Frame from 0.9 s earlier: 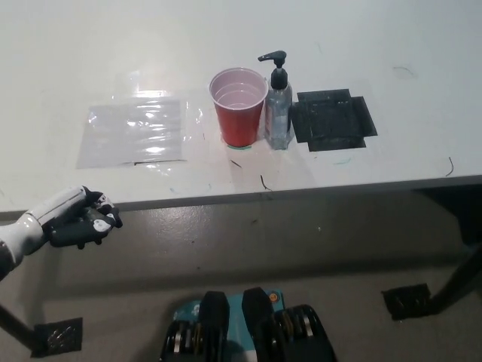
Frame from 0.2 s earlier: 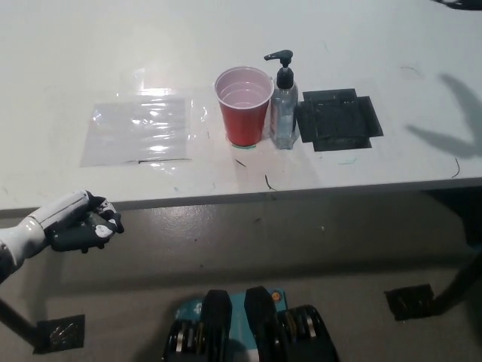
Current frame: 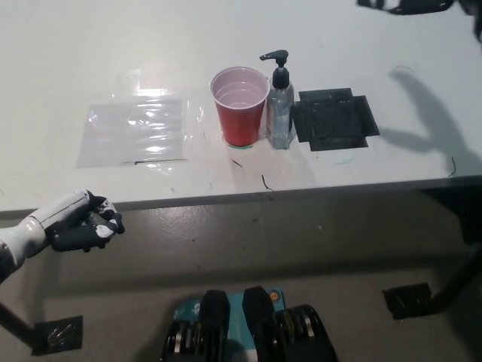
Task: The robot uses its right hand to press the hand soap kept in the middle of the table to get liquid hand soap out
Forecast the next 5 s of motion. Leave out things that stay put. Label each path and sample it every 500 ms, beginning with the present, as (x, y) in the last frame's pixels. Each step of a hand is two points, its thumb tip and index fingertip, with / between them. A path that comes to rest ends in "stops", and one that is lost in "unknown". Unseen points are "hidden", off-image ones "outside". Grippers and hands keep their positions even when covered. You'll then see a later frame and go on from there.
left robot hand: (120, 216)/(121, 232) (120, 217)/(120, 232) (133, 219)/(123, 237) (140, 213)/(124, 236) (141, 213)/(124, 236) (141, 213)/(122, 239) (141, 212)/(124, 238) (144, 210)/(125, 239) (145, 212)/(126, 240) (146, 207)/(124, 237) (145, 205)/(123, 235)
right robot hand: (357, 2)/(380, 0) (288, 35)/(290, 0) (251, 79)/(254, 42) (269, 101)/(256, 11) (267, 90)/(251, 0) (252, 70)/(248, 5) (264, 93)/(249, 21) (278, 118)/(252, 38) (274, 117)/(237, 42) (291, 117)/(241, 50) (286, 121)/(250, 46)

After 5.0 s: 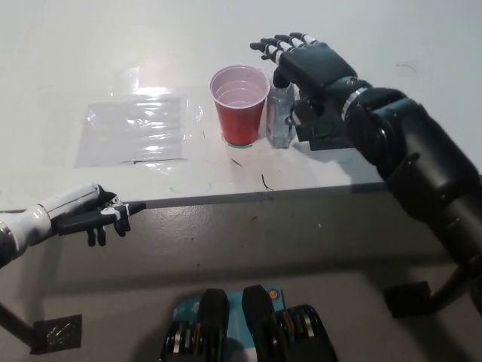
left robot hand: (145, 205)/(123, 235) (145, 203)/(122, 235) (144, 195)/(123, 230) (144, 193)/(121, 227) (143, 189)/(119, 226) (141, 187)/(117, 224) (140, 186)/(115, 222) (139, 186)/(116, 220) (139, 204)/(115, 237) (137, 219)/(115, 252) (133, 226)/(111, 262)
right robot hand: (286, 121)/(250, 46) (271, 126)/(242, 46) (293, 121)/(250, 49) (294, 121)/(250, 50) (287, 123)/(249, 50) (281, 127)/(248, 52) (281, 128)/(249, 53) (280, 129)/(250, 53) (280, 130)/(250, 50) (288, 113)/(257, 28) (338, 103)/(320, 7)

